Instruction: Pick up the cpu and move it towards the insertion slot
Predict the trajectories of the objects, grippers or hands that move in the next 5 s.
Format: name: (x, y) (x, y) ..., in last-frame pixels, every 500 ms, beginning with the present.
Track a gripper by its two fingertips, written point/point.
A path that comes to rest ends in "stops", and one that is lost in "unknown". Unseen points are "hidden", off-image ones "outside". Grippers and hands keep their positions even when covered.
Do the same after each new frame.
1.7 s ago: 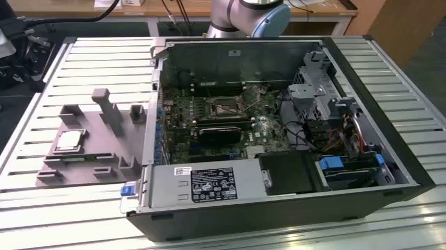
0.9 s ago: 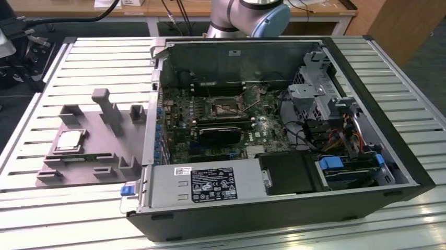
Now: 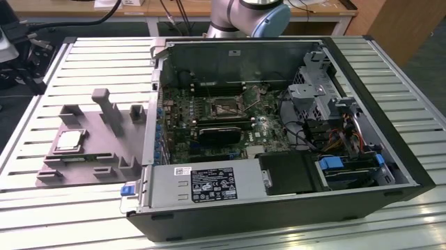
gripper: (45, 93)/(45, 93) (48, 97)/(48, 97) (50, 100)/(50, 100) (52, 103)/(52, 103) (54, 106)/(54, 106) (57, 109)/(57, 109) (59, 112)/(59, 112) (60, 115)/(60, 115) (60, 118)/(60, 118) (60, 121)/(60, 121) (62, 124)/(62, 124)

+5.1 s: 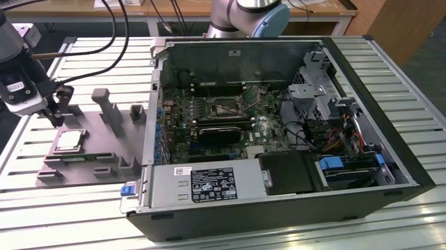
gripper: (62, 124)/(62, 124) (64, 127)/(64, 127) (66, 130)/(66, 130) (67, 133)/(67, 133) (68, 135)/(68, 135) (69, 137)/(69, 137) (70, 139)/(70, 139) (70, 140)/(70, 140) (71, 140)/(69, 140) (76, 139)/(64, 140) (80, 139)/(59, 140)

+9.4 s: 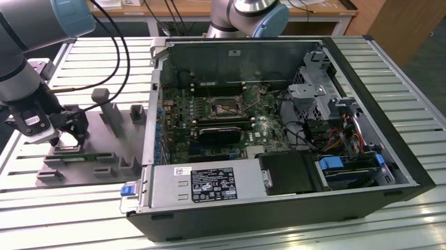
silver square CPU: (69, 140) (69, 139) (68, 139) (68, 138) (67, 138) (65, 136) (64, 134) (62, 132) (60, 130) (57, 127) (54, 124)
gripper: (84, 142)/(59, 143) (82, 142)/(62, 143) (82, 142)/(62, 143) (82, 142)/(61, 143) (81, 141)/(60, 141) (80, 139)/(59, 140) (78, 137)/(57, 138) (76, 135)/(55, 136) (75, 133)/(53, 134) (73, 130)/(51, 131) (70, 127)/(48, 128)

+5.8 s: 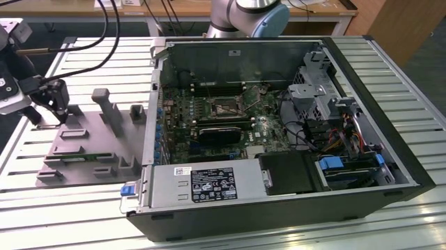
silver square CPU: (48, 117) (45, 113) (41, 109) (38, 104) (33, 99) (28, 93) (23, 87) (20, 82) (17, 79) (14, 75) (17, 73)
gripper: (66, 121)/(43, 122) (63, 118)/(39, 118) (60, 114)/(36, 114) (56, 108)/(31, 109) (53, 103)/(27, 104) (49, 98)/(23, 99) (44, 92)/(18, 93) (41, 86)/(13, 87) (37, 80)/(8, 81) (35, 78)/(6, 79) (35, 77)/(6, 79)

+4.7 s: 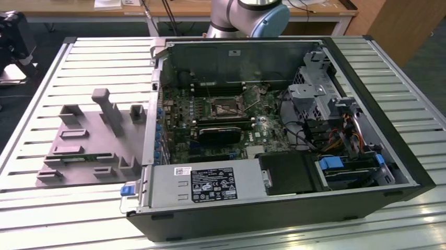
silver square CPU: (13, 74) (20, 73) (27, 73) (34, 73) (40, 72) (51, 72) (61, 71) (70, 70) (80, 70) (91, 70) (102, 69)
gripper: (35, 78)/(6, 79) (35, 77)/(7, 79) (41, 77)/(13, 78) (51, 77)/(23, 78) (61, 77)/(33, 78) (72, 77)/(44, 78) (83, 76)/(55, 77) (92, 76)/(65, 77) (103, 76)/(75, 77) (114, 75)/(86, 76) (124, 75)/(97, 76)

